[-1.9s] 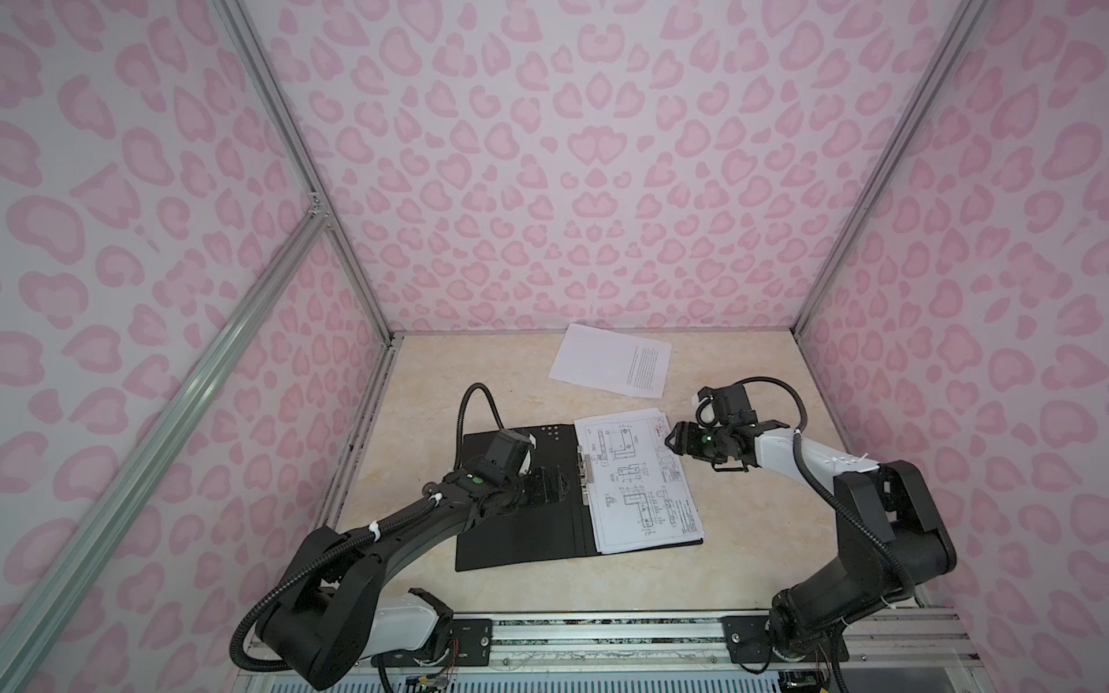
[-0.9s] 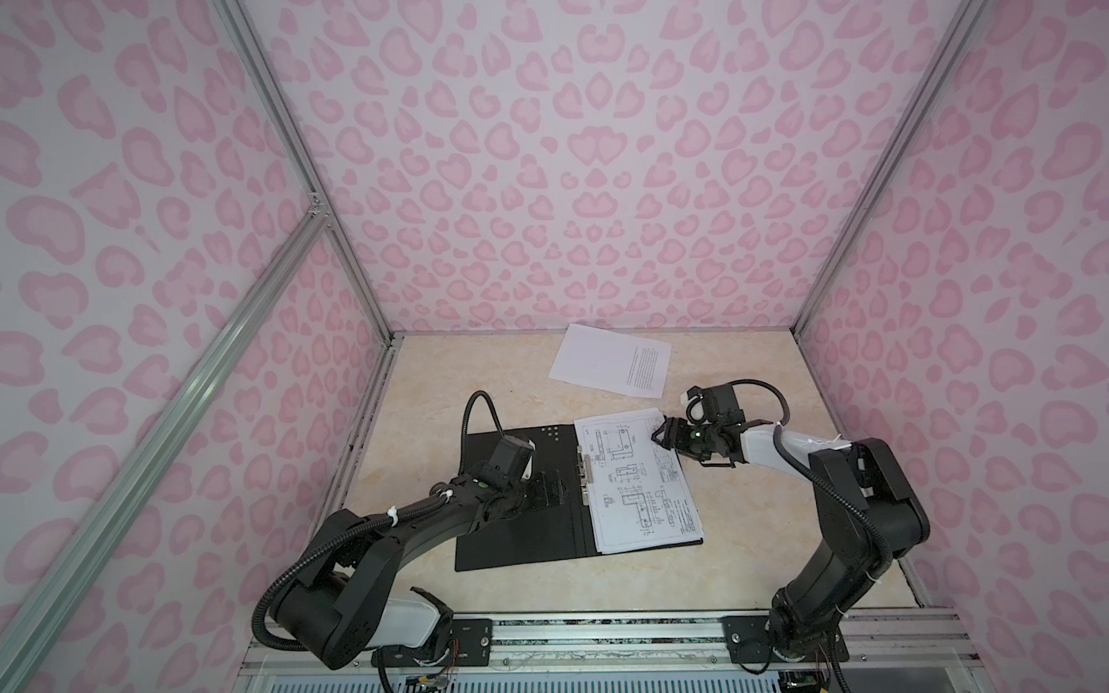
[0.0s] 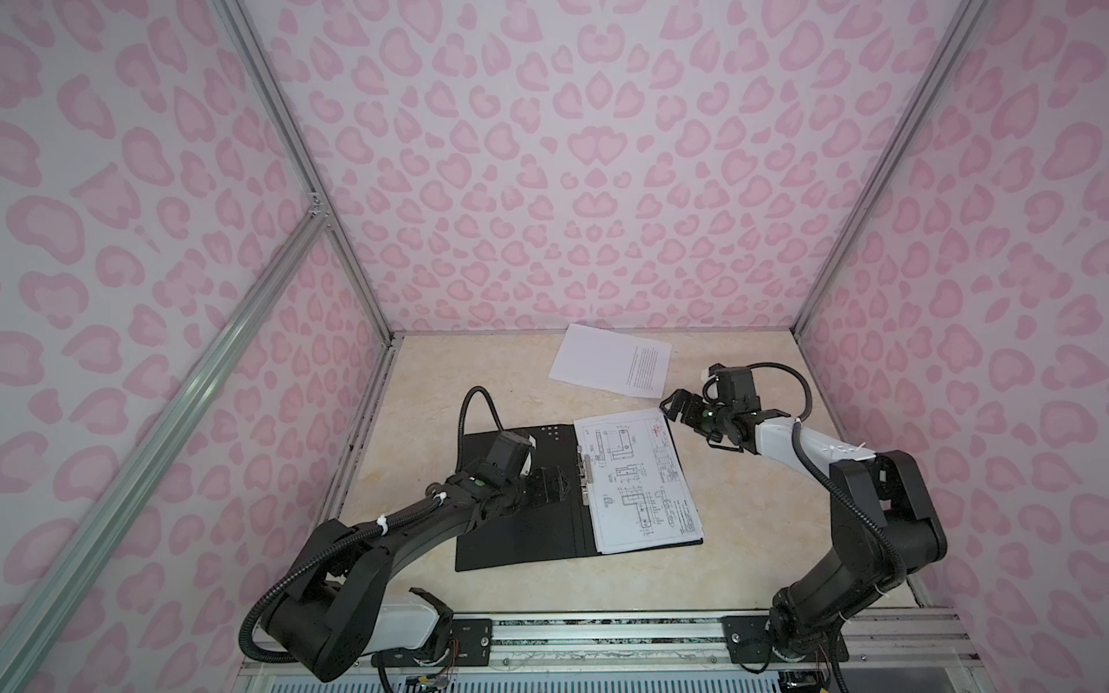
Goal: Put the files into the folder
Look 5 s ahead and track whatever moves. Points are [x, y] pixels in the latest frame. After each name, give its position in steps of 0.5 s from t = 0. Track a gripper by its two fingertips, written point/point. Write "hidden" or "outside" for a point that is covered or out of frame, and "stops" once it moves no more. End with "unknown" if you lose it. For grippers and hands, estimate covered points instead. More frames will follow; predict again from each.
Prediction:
white sheet with printed text: [612, 360] [612, 360] [612, 360] [612, 360] [612, 360] [612, 360] [602, 359] [606, 357] [639, 355] [643, 405] [639, 456]
robot's left gripper: [534, 493]/[569, 485] [535, 477]/[570, 470] [524, 454]/[562, 454] [507, 445]/[549, 456] [507, 446]/[549, 458] [508, 447]/[550, 458] [506, 447]/[548, 458] [504, 447]/[546, 458] [499, 446]/[541, 457] [526, 461]/[559, 481] [520, 459]/[555, 477]
robot's right gripper: [664, 405]/[693, 420] [664, 375]/[683, 399] [650, 379]/[665, 401] [650, 379]/[659, 396] [650, 385]/[659, 402] [656, 389]/[666, 405] [644, 380]/[649, 394] [651, 369]/[652, 370] [661, 314]/[662, 315] [652, 353]/[652, 353] [675, 403]/[676, 403]

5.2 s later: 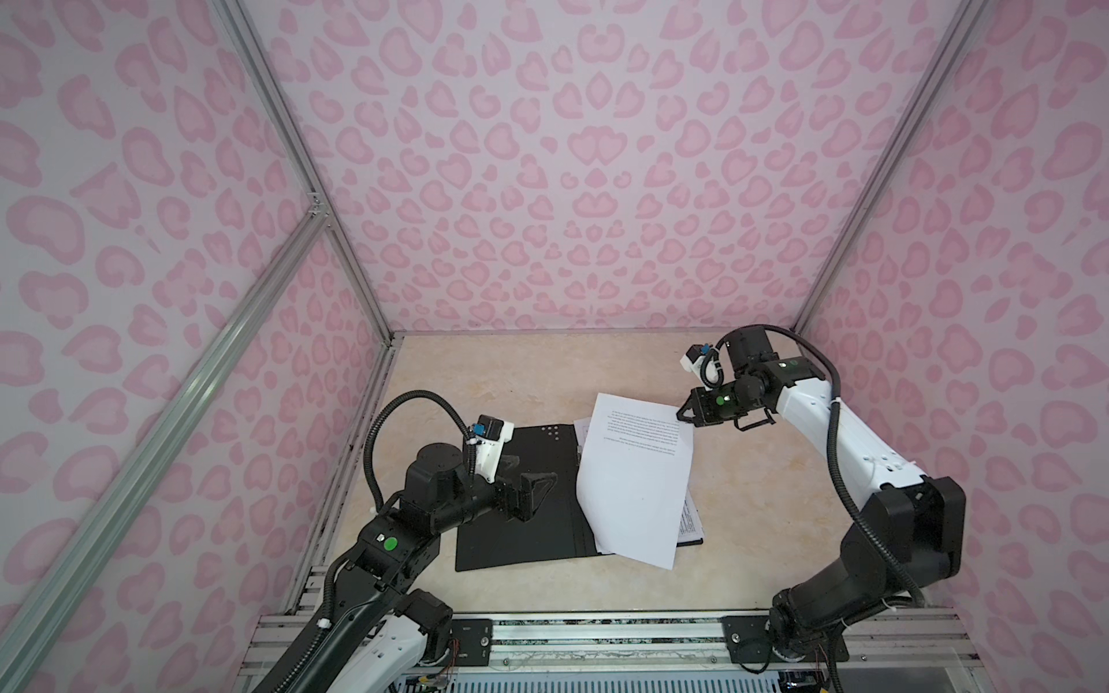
robot's left gripper: [519, 459]/[555, 476] [516, 460]/[553, 476] [516, 460]/[553, 476] [516, 461]/[553, 477] [529, 484]/[564, 493] [530, 501]/[566, 505] [529, 519]/[565, 520] [539, 519]/[573, 522] stops
robot's right gripper: [679, 416]/[679, 416] [670, 401]/[670, 401] [659, 405]/[660, 404] [646, 413]/[647, 413] [645, 416]/[649, 414] [673, 425]/[706, 432] [673, 477]/[708, 490] [660, 485]/[694, 499] stops

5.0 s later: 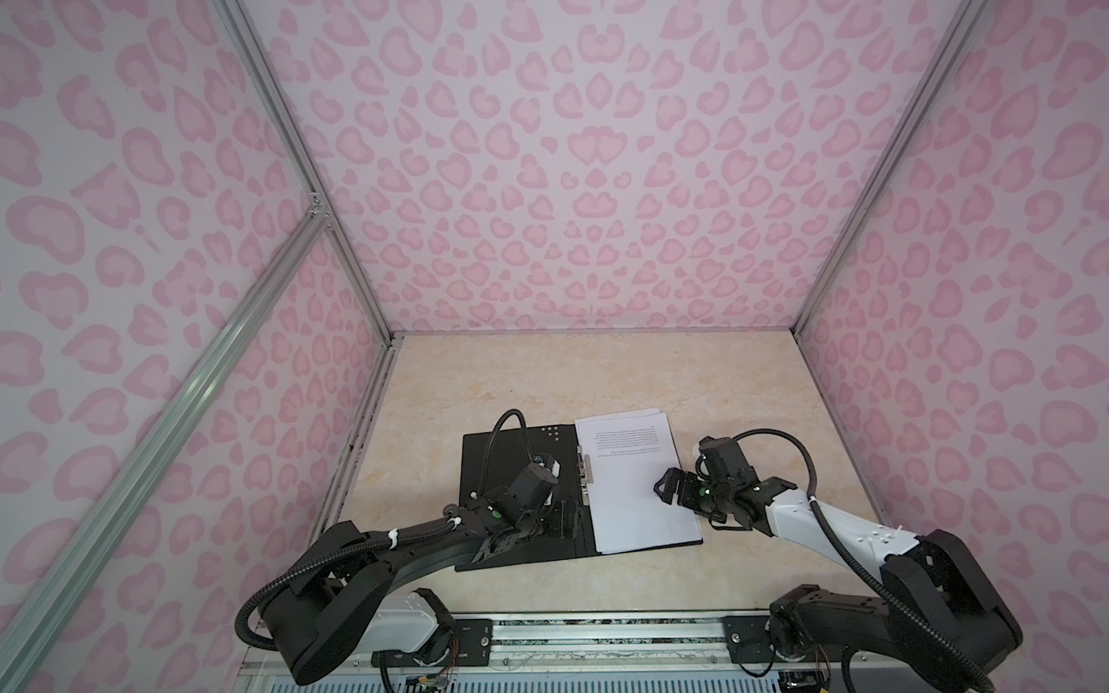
robot's left gripper: [547, 516]/[581, 519] [542, 520]/[577, 523] [537, 500]/[571, 495] [536, 509]/[569, 503] [538, 507]/[570, 502] [538, 506]/[570, 502] [543, 505]/[575, 501] [570, 500]/[600, 494] [519, 494]/[547, 480] [512, 509]/[540, 493] [511, 509]/[539, 493]
robot's right gripper: [655, 488]/[691, 502] [664, 467]/[701, 480] [663, 430]/[693, 442] [643, 425]/[670, 435] [646, 420]/[675, 430] [640, 426]/[668, 436] [656, 417]/[689, 431] [634, 406]/[661, 413] [569, 431]/[588, 430] [560, 447]/[577, 445] [555, 449]/[570, 448]

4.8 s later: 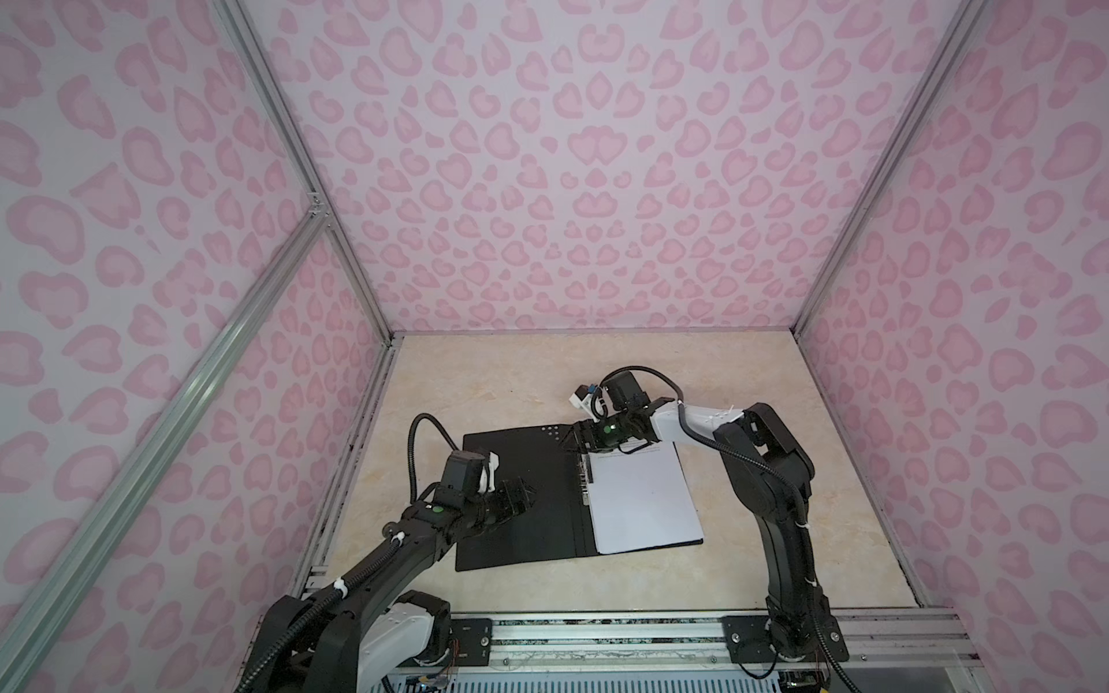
white sheet with printed text: [638, 482] [638, 482] [638, 482] [638, 482] [638, 482] [638, 482] [657, 476] [676, 470] stops
black folder with metal clip: [575, 489] [575, 489] [575, 489] [575, 489] [575, 489] [575, 489] [596, 487] [616, 485] stops
robot's left gripper: [512, 511]/[539, 495] [510, 503]/[538, 488] [507, 499]/[536, 485] [514, 494]/[543, 482] [459, 495]/[495, 470] [451, 523]/[486, 494] [476, 519]/[510, 495] [493, 502]/[530, 482] [526, 487]/[561, 477] [532, 496]/[566, 487] [533, 498]/[566, 489]
robot's right gripper: [557, 449]/[573, 448] [563, 477]/[578, 473] [586, 461]/[596, 460] [596, 448]/[630, 460] [590, 441]/[624, 452] [592, 457]/[622, 467] [616, 449]/[643, 461] [636, 456]/[659, 470] [629, 458]/[645, 471] [622, 460]/[631, 467] [620, 462]/[626, 467]

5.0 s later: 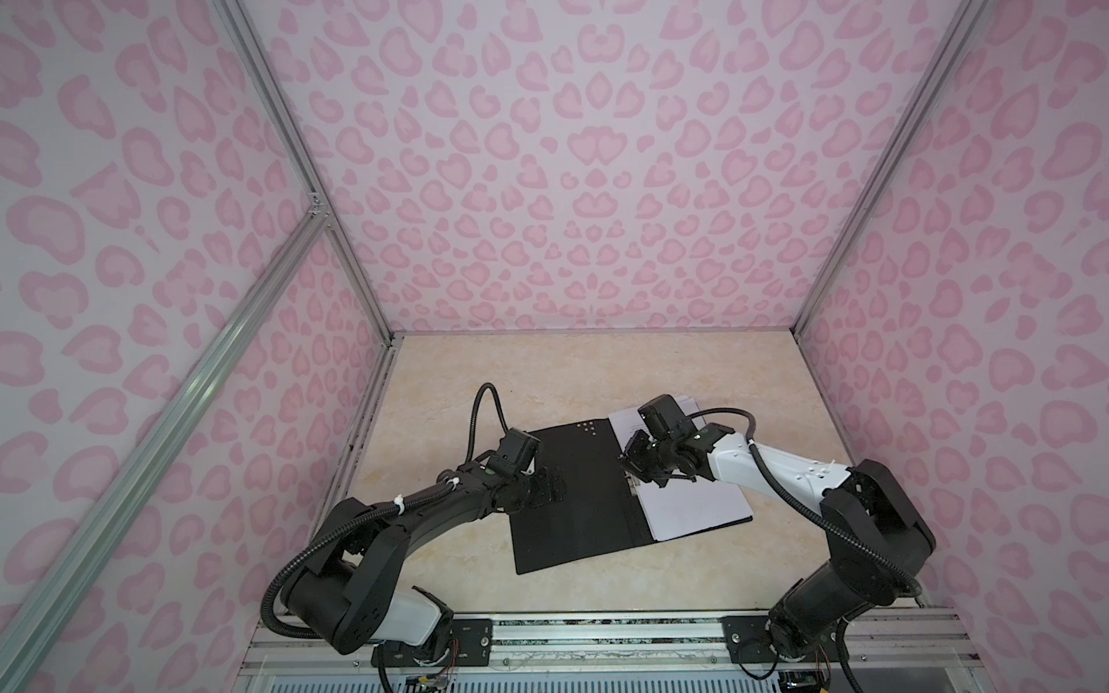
robot's left gripper: [533, 498]/[566, 489] [533, 498]/[566, 490] [534, 497]/[568, 488] [535, 497]/[569, 488] [575, 475]/[604, 471] [614, 466]/[624, 464] [619, 464]/[628, 462] [626, 461]/[628, 461] [614, 452]/[616, 452] stops
robot's right gripper: [620, 462]/[626, 467] [623, 467]/[626, 469] [625, 469]/[628, 472] [626, 471]/[627, 472] [627, 477]/[628, 477] [632, 481]/[633, 481] [633, 483]/[633, 484] [631, 484]/[632, 485] [623, 476]/[624, 476] stops

